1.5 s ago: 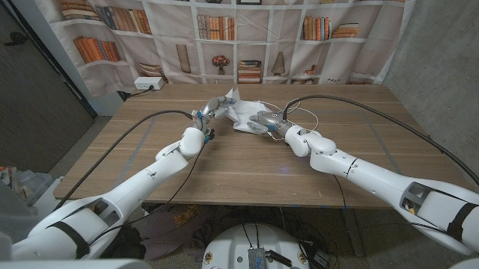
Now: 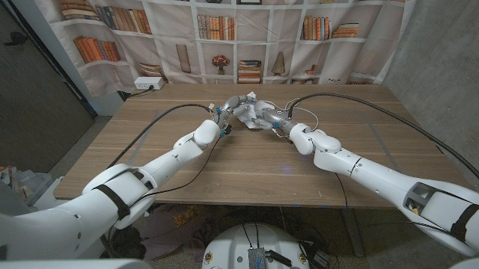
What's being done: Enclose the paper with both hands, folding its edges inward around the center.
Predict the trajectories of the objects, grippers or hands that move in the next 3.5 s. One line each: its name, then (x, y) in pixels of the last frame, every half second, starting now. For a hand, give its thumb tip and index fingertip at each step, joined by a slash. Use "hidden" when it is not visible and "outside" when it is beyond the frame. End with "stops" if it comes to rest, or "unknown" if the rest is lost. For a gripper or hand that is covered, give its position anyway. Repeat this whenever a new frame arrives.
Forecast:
left robot hand: (247, 108)/(256, 101) (252, 109)/(259, 101) (255, 109)/(261, 102) (257, 108)/(261, 102) (257, 111)/(259, 99) (257, 109)/(258, 97) stops
right robot hand: (252, 120)/(257, 113) (259, 116)/(262, 111) (267, 110)/(270, 105) (277, 104)/(279, 97) (276, 101)/(280, 96) (276, 101)/(280, 96) (279, 100)/(282, 95) (281, 97)/(284, 92)

